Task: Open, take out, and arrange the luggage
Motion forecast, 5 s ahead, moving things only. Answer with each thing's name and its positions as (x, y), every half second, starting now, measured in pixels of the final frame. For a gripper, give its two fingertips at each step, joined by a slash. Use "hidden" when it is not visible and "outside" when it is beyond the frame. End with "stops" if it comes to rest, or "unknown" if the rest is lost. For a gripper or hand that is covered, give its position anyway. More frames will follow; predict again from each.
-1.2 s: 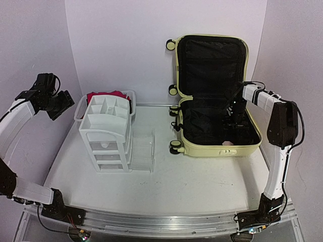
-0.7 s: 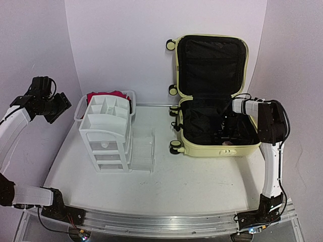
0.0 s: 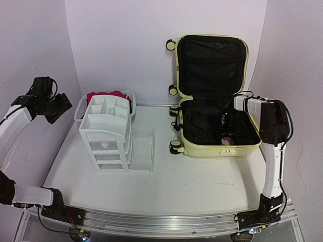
round pink compact: (227, 142) (227, 127) (211, 113) (165, 124) (148, 143) (144, 149) (144, 150) (144, 150) hidden hidden hidden
clear plastic drawer: (141, 151) (141, 151) (141, 151) (141, 151) (141, 151) (141, 151) (141, 151) (137, 151) (113, 151) (100, 151) (92, 152)
white drawer organizer: (107, 133) (107, 133) (107, 133) (107, 133) (107, 133) (107, 133) (107, 133) (107, 133) (102, 133) (89, 135) (82, 136)
robot's left gripper: (59, 115)/(70, 104) (62, 113)/(73, 102) (67, 102)/(79, 93) (75, 108)/(84, 98) (76, 113)/(85, 104) (78, 116)/(87, 107) (84, 120)/(92, 111) (87, 121)/(94, 113) (82, 125)/(91, 117) (41, 107)/(57, 100) (59, 101)/(72, 97)
robot's right gripper: (221, 143)/(232, 142) (221, 123)/(230, 130) (210, 106)/(217, 115) (153, 117)/(161, 117) (136, 145)/(144, 139) (135, 148)/(147, 140) (154, 132)/(167, 126) (156, 146)/(170, 139) (127, 149)/(144, 146) (106, 151)/(123, 150) (109, 161)/(125, 154)

